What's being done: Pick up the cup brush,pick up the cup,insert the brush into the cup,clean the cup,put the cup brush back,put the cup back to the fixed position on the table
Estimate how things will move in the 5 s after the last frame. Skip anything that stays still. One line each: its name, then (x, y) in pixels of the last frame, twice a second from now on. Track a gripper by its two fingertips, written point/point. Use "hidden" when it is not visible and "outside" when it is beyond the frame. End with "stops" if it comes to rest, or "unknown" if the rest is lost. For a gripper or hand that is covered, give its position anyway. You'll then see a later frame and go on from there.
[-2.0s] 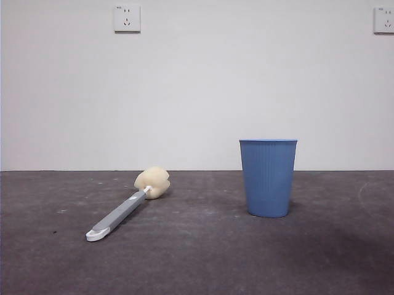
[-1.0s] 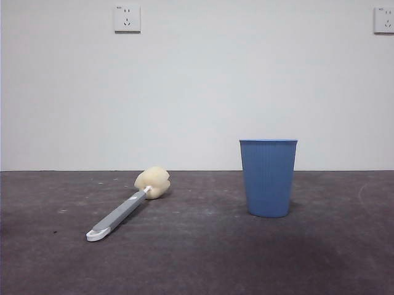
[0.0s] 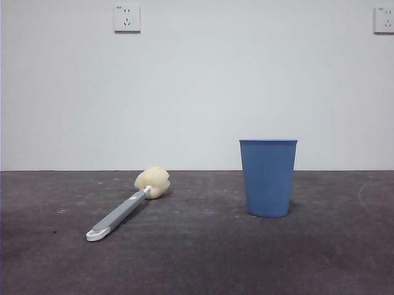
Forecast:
cup brush with grey handle and cream sponge head: (129, 203) (129, 203) (129, 203) (129, 203) (131, 192) (129, 143) (94, 82) (81, 61) (80, 64) (81, 65) (87, 78)
blue ribbed plastic cup: (268, 177) (268, 177) (268, 177) (268, 177) (268, 177) (268, 177) (268, 177) (268, 177) (268, 177) (274, 173) (293, 155)
left gripper: outside outside (66, 156)/(121, 152) (86, 213)/(133, 218) (102, 209)/(120, 215) (93, 157)/(109, 163) (48, 97)/(62, 100) (30, 77)/(43, 78) (27, 79)/(39, 80) (25, 80)/(37, 82) (10, 85)/(19, 89)
right gripper: outside outside outside outside outside outside (263, 151)/(319, 160) (250, 165)/(304, 171) (244, 172)/(292, 177) (247, 167)/(288, 169) (269, 163)/(305, 152)

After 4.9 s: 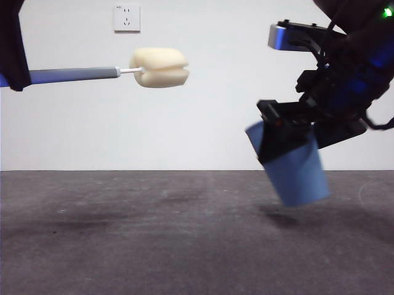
cup brush with grey handle and cream sponge head: (85, 72) (96, 99) (133, 123) (160, 134) (164, 148) (167, 148) (173, 142) (155, 144) (127, 123) (126, 150) (137, 191)
blue ribbed plastic cup: (289, 159) (310, 140) (313, 129) (289, 138) (291, 146) (292, 148) (278, 143) (314, 122) (343, 80) (327, 43) (316, 33)
left gripper: (10, 85)/(19, 89) outside (20, 134)/(28, 136) (79, 142)/(87, 145) (79, 153)/(87, 155) (82, 152)/(90, 155) (97, 149)/(105, 150) (80, 153)/(88, 156) (76, 136)/(87, 138) (96, 163)/(111, 168) (111, 206)/(128, 212)
right gripper: (261, 161)/(302, 152) (298, 171)/(320, 152) (310, 165)/(326, 146) (294, 178)/(310, 156) (298, 186)/(313, 163) (298, 187)/(313, 165) (283, 183)/(300, 161) (312, 158)/(330, 138) (321, 97)/(360, 82) (292, 34)/(351, 36) (279, 14)/(342, 26)

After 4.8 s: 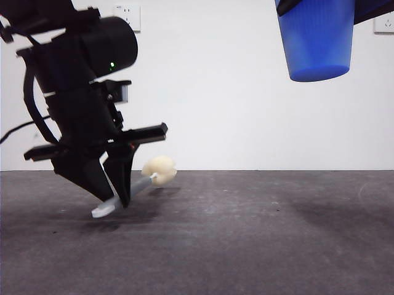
cup brush with grey handle and cream sponge head: (136, 186) (137, 199) stops
blue ribbed plastic cup: (316, 33) (315, 35) (263, 78) (245, 162) (251, 174) (255, 176) stops
left gripper: (110, 200)/(126, 206) (112, 215)/(132, 219) (94, 179)/(138, 173) (38, 52)/(80, 31) (21, 41)/(63, 19) (16, 43)/(58, 21) (12, 45)/(54, 24) (6, 48)/(35, 31) (0, 54)/(9, 42) outside outside
right gripper: (279, 14)/(342, 26) (278, 15)/(341, 28) (234, 74)/(287, 81) (219, 155)/(262, 158) (227, 169)/(267, 169) (226, 168)/(275, 168) (255, 103)/(309, 120) (315, 51)/(356, 80) (383, 54)/(393, 83) (388, 63)/(393, 92) (388, 63)/(393, 92)

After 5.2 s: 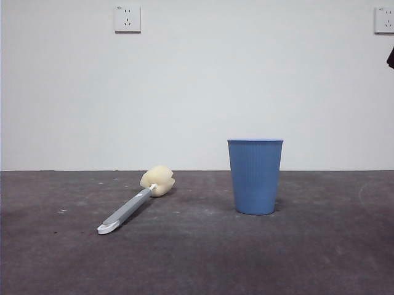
right gripper: (388, 63)/(393, 92) (388, 64)/(393, 93) (388, 64)/(393, 93) (388, 64)/(393, 93) (389, 65)/(393, 93) (385, 49)/(393, 79) outside outside outside outside outside

